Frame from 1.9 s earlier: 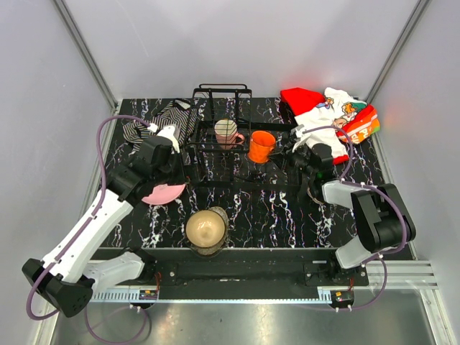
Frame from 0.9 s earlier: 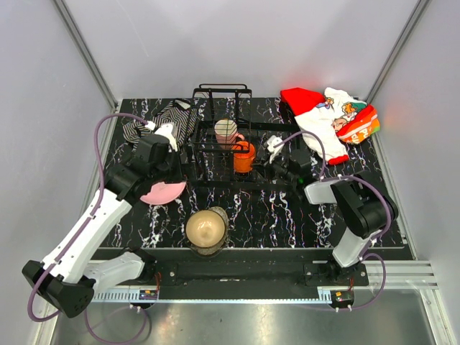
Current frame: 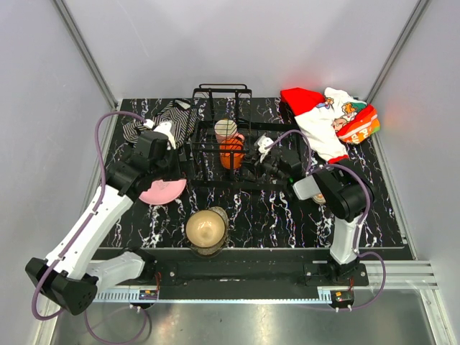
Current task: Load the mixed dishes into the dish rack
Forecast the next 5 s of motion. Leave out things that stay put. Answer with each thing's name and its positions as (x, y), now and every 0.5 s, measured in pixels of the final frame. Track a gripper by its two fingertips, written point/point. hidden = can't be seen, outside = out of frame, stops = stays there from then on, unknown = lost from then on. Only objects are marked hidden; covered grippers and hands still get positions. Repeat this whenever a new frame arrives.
orange mug: (231, 154) (227, 152) (221, 155) (219, 156) stops
robot's left gripper: (174, 171)/(199, 169) (172, 170)/(197, 168) (170, 171)/(195, 168) (170, 171)/(195, 167) (170, 170)/(195, 167) (169, 170)/(194, 166) (166, 169)/(191, 166) (162, 180)/(186, 176) (164, 192)/(187, 186) (167, 190)/(189, 185) (173, 187)/(195, 182)
robot's right gripper: (241, 161)/(243, 159) (236, 159)/(238, 157) (232, 162)/(233, 160) (230, 162)/(231, 160) (229, 161)/(231, 156) (229, 163)/(235, 154) (240, 160)/(250, 149) (271, 157)/(286, 149) (289, 172)/(308, 175) (307, 177)/(327, 193) (328, 189)/(342, 211)

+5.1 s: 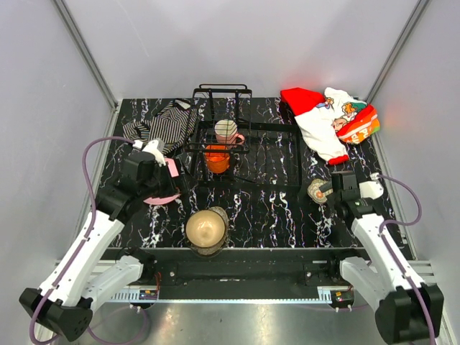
small patterned dish: (320, 191) (320, 191) (320, 191) (319, 191) (318, 192) (324, 174) (331, 144) (302, 127) (286, 123) (279, 125) (279, 127)
robot's right gripper: (327, 191)/(340, 212) (326, 191)/(335, 206) (326, 194)/(333, 206) (326, 198)/(330, 206) (327, 200)/(328, 203) (333, 198)/(333, 198) (344, 150)/(344, 150) (317, 124)/(317, 124) (297, 120)/(297, 120) (287, 121)/(287, 121) (288, 119)/(288, 119)

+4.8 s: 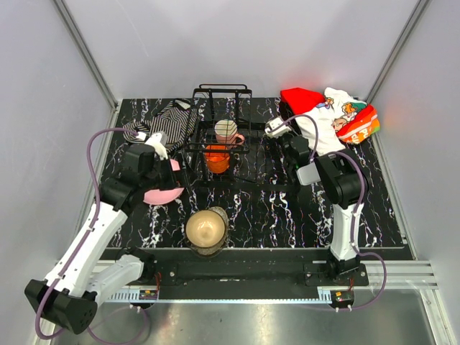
robot's left gripper: (174, 179)/(196, 176) (174, 178)/(197, 174) (176, 177)/(198, 173) (176, 175)/(197, 172) (175, 175)/(196, 172) (175, 175)/(196, 172) (173, 176)/(195, 173) (170, 181)/(192, 177) (168, 184)/(190, 179) (167, 187)/(189, 182) (166, 187)/(188, 182)
robot's right gripper: (286, 122)/(286, 122) (289, 119)/(289, 119) (290, 120)/(290, 120) (289, 121)/(289, 121) (286, 129)/(286, 128) (282, 134)/(290, 126) (296, 112)/(307, 108) (293, 111)/(311, 111) (250, 187)/(266, 186) (224, 226)/(239, 225) (218, 230)/(227, 230)

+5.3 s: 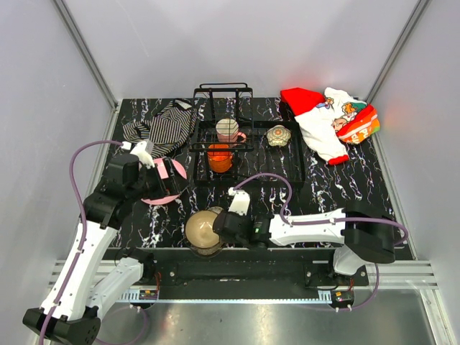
tan ceramic bowl: (204, 229) (213, 232) (256, 204) (298, 162) (288, 145) (280, 144) stops
robot's left gripper: (166, 187)/(188, 182) (165, 187)/(187, 182) (165, 187)/(187, 183) (164, 188)/(187, 183) (165, 187)/(188, 183) (166, 186)/(189, 182) (169, 184)/(192, 181) (173, 179)/(195, 175) (172, 178)/(195, 175) (173, 177)/(195, 173) (174, 175)/(195, 171)
robot's right gripper: (220, 232)/(225, 232) (224, 233)/(224, 233) (276, 205)/(276, 205) (324, 167)/(324, 167) (308, 139)/(308, 139) (292, 137)/(292, 137) (297, 134)/(297, 134) (292, 135)/(292, 135) stops

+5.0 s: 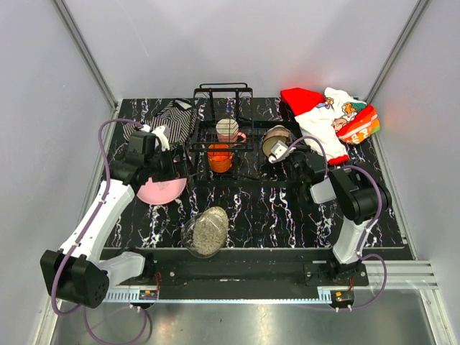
tan ceramic bowl: (278, 144) (279, 150) (280, 154) (280, 148) (280, 142) (280, 148) (279, 152) stops
robot's right gripper: (290, 134)/(290, 134) (291, 139)/(291, 139) (292, 143)/(293, 143) (291, 135)/(292, 135) (290, 128)/(290, 128) (286, 138)/(286, 138) (283, 148)/(287, 141) (279, 150)/(292, 133) (283, 147)/(306, 133) (282, 147)/(305, 142) (271, 177)/(286, 182)

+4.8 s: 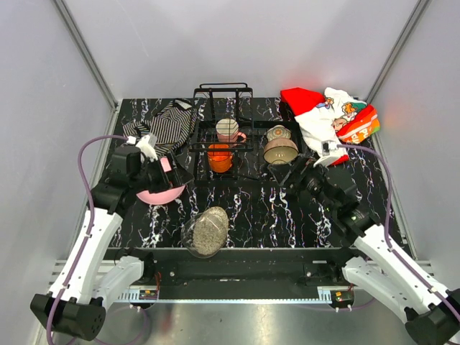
clear glass plate: (204, 236) (204, 236) (204, 236) (204, 236) (204, 236) (206, 228) (255, 205) (297, 171) (289, 146) (282, 151) (280, 159)
robot's right gripper: (270, 166)/(288, 168) (265, 177)/(281, 185) (234, 228)/(257, 228) (222, 238)/(234, 238) (223, 239)/(228, 239) (227, 232)/(227, 232) (275, 207)/(275, 207) (319, 183)/(319, 183) (312, 150)/(312, 150) (300, 142)/(300, 142) (293, 146)/(293, 146)

